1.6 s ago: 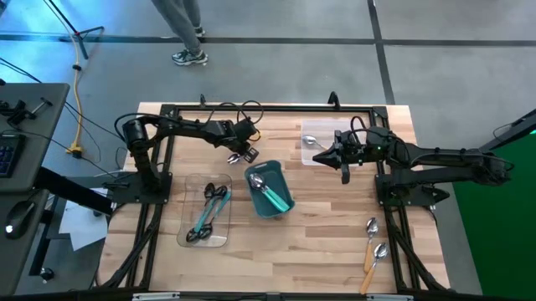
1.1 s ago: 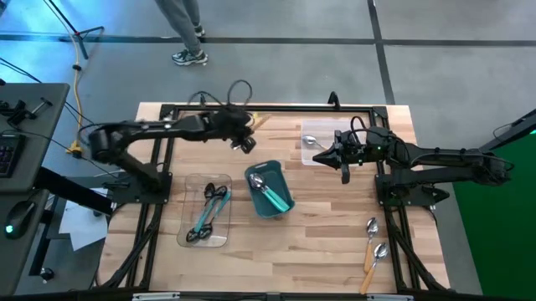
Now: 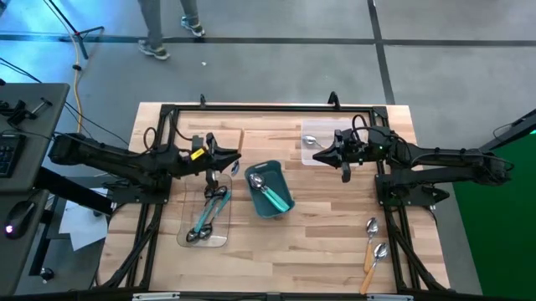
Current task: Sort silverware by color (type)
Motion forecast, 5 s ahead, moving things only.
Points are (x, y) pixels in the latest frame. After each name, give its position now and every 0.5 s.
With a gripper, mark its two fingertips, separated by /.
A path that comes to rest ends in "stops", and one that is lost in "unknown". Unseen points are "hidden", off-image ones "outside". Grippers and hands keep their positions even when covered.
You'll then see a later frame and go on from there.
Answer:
wooden-handled spoon: (239, 152) (248, 156) (257, 161) (259, 154) (260, 155) (260, 156) (261, 157) (268, 160) (303, 156) (318, 149) (327, 141)
robot's left gripper: (241, 152)/(241, 153) (241, 150)/(241, 151) (258, 161)/(258, 162) (261, 151)/(261, 152) (263, 153)/(263, 154) (263, 152)/(263, 154) (263, 152)/(263, 157) (261, 151)/(262, 161) (229, 152)/(229, 161) (221, 150)/(221, 157) (222, 152)/(222, 152)
robot's right gripper: (313, 157)/(313, 157) (302, 159)/(302, 159) (278, 155)/(278, 155) (266, 152)/(267, 145) (260, 151)/(261, 143) (260, 148)/(261, 146) (260, 150)/(261, 148) (263, 152)/(263, 150) (299, 150)/(299, 148) (323, 142)/(324, 140) (321, 145)/(322, 143)

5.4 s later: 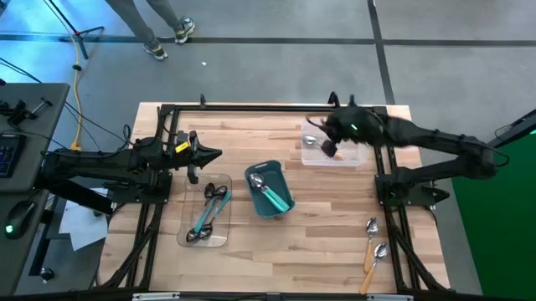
wooden-handled spoon: (339, 134) (342, 139) (339, 145) (335, 147) stops
robot's right gripper: (321, 127)/(323, 125) (333, 133)/(334, 132) (330, 141)/(331, 140) (326, 143)/(328, 141) (325, 145)/(329, 140) (335, 141)/(339, 135) (321, 151)/(325, 147) (316, 155)/(316, 148) stops

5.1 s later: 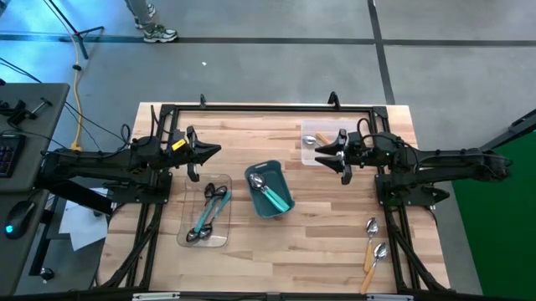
robot's right gripper: (315, 158)/(315, 151) (315, 155)/(315, 153) (315, 155)/(315, 153) (314, 156)/(315, 152) (315, 156)/(315, 151) (337, 197)/(342, 196) (363, 231)/(370, 229) (365, 242)/(372, 240) (369, 240)/(376, 239) (365, 241)/(371, 240) (366, 239)/(367, 239)

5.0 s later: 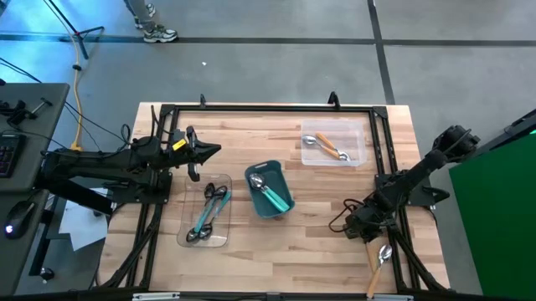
wooden-handled spoon: (368, 246) (350, 237) (328, 218) (319, 195) (308, 166) (297, 149) (295, 148) (317, 130) (338, 136) (336, 146) (334, 147)
robot's left gripper: (221, 147)/(221, 147) (221, 147)/(221, 147) (221, 146)/(221, 146) (221, 145)/(221, 145) (227, 148)/(227, 148) (237, 145)/(237, 145) stops
robot's right gripper: (366, 239)/(367, 239) (348, 232)/(348, 232) (324, 207)/(324, 207) (321, 193)/(321, 193) (312, 156)/(312, 156) (296, 143)/(296, 143) (294, 143)/(294, 143) (312, 128)/(312, 128) (334, 134)/(334, 134) (333, 145)/(333, 145) (332, 145)/(332, 145)

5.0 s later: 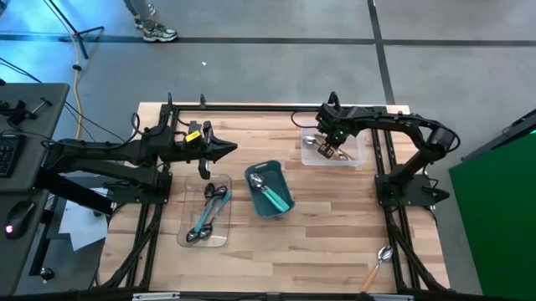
robot's right gripper: (332, 145)/(332, 145) (330, 144)/(330, 144) (330, 144)/(330, 144) (328, 144)/(328, 144) (328, 144)/(328, 144) (325, 147)/(328, 145) (329, 149)/(332, 145) (329, 136)/(333, 132) (324, 143)/(327, 140) (311, 142)/(310, 137) (310, 155)/(309, 149)

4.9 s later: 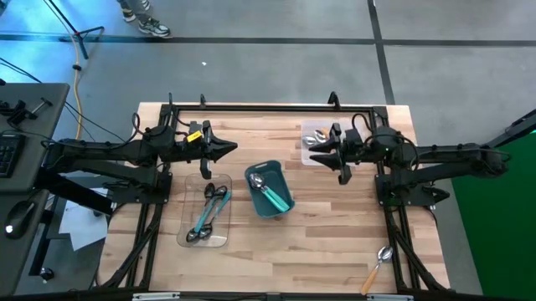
robot's right gripper: (310, 155)/(309, 149) (310, 155)/(309, 149) (310, 155)/(309, 149) (310, 155)/(309, 149) (310, 155)/(309, 149) (309, 156)/(308, 150) (306, 158)/(305, 152) (305, 158)/(304, 152) (305, 158)/(304, 152) (306, 138)/(307, 136) (304, 184)/(306, 182)

